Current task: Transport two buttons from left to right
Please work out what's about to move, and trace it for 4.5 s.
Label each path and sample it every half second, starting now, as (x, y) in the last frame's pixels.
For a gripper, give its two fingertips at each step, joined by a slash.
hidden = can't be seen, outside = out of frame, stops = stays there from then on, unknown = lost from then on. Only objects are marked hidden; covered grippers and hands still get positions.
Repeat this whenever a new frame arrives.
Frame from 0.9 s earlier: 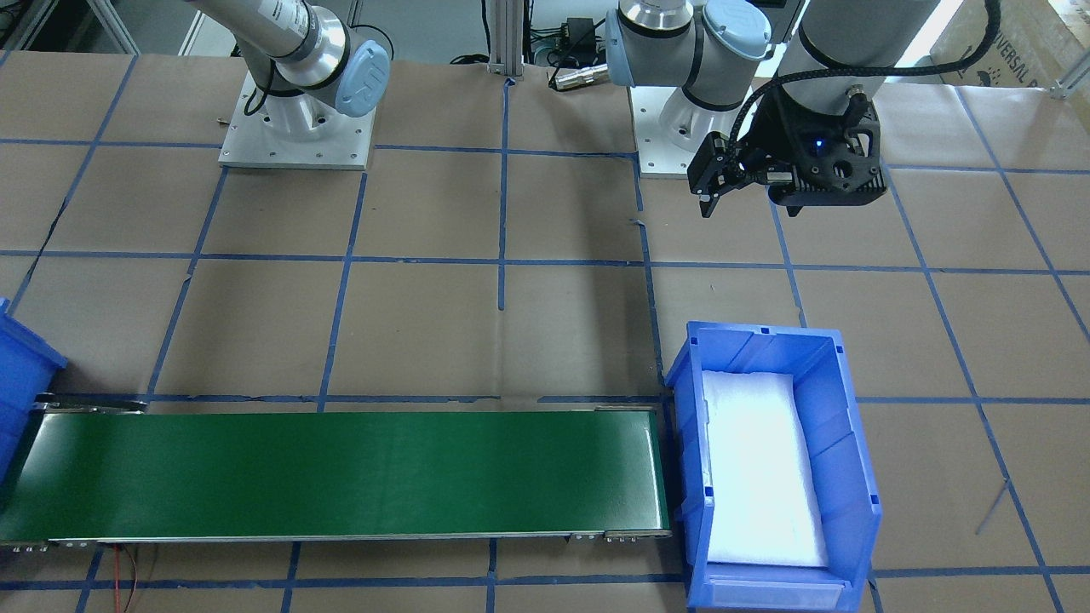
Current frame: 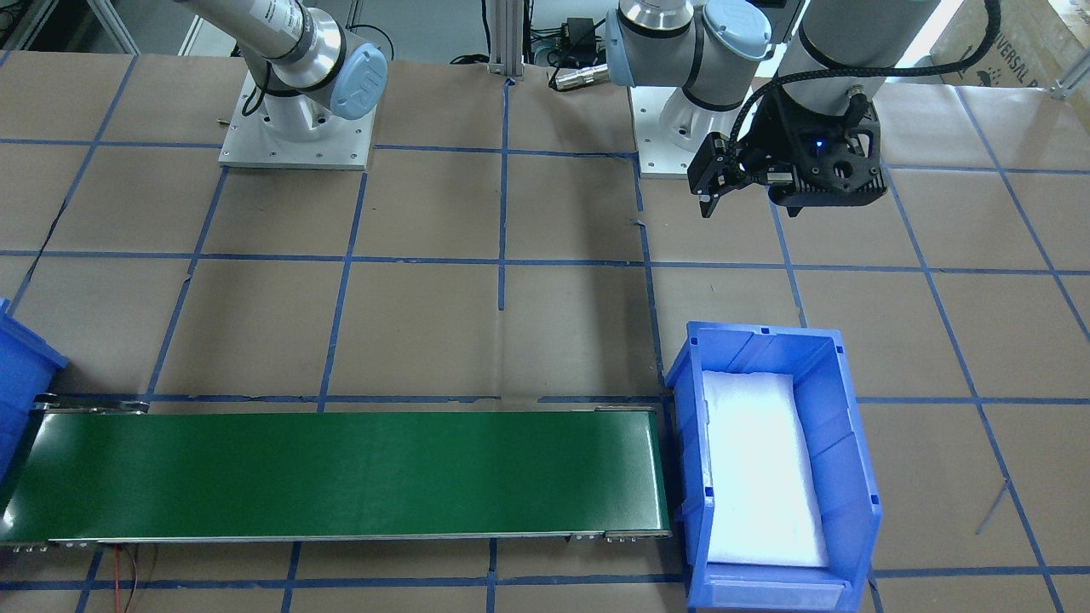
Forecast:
robot's right gripper: outside outside outside outside outside outside outside outside outside (142, 261)/(38, 257)

